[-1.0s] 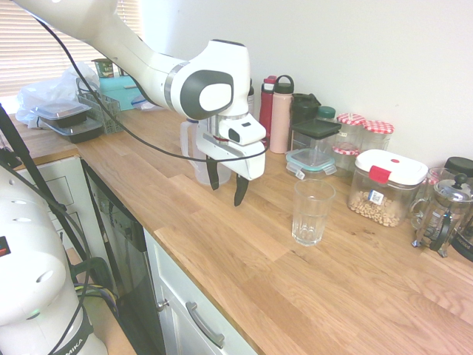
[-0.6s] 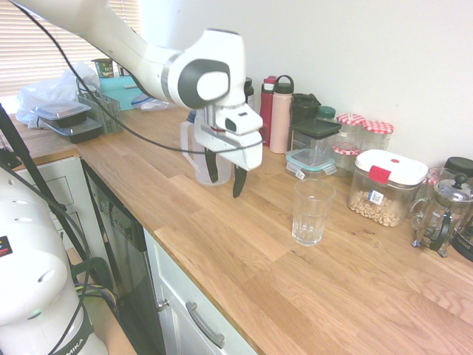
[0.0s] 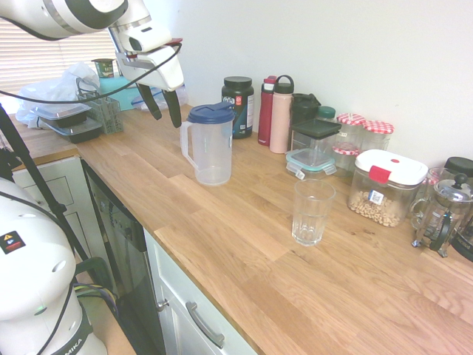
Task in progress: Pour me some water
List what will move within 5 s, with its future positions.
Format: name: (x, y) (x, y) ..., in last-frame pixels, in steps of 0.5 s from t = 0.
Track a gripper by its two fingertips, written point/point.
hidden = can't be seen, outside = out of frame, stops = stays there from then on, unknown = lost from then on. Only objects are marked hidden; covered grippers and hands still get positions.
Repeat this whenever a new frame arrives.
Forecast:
clear pitcher with blue lid: (210, 143) (210, 143) (210, 143) (210, 143) (208, 143) (196, 128) (195, 128) (227, 169) (299, 213) (338, 214) (346, 217)
gripper: (179, 122)/(161, 115) (193, 137)/(177, 128) (196, 142)/(182, 134) (193, 140)/(185, 136) (190, 138)/(189, 137) (174, 118)/(173, 117) (170, 112)/(168, 111) (194, 159)/(191, 157) (301, 201)/(296, 199) (345, 185)/(341, 184) (359, 179)/(355, 180)

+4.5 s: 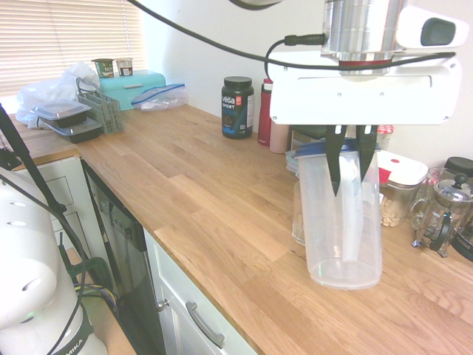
clear pitcher with blue lid: (341, 214) (347, 217) (352, 219) (352, 217) (337, 215) (303, 205) (262, 174) (221, 143) (193, 123) (201, 130) (208, 137)
gripper: (346, 184)/(341, 183) (358, 179)/(354, 180) (351, 176)/(347, 177) (352, 175)/(348, 176) (339, 189)/(335, 188) (302, 194)/(298, 193) (217, 144)/(214, 143) (165, 114)/(163, 113) (173, 117)/(172, 116) (180, 125)/(178, 124) (189, 135)/(188, 134)

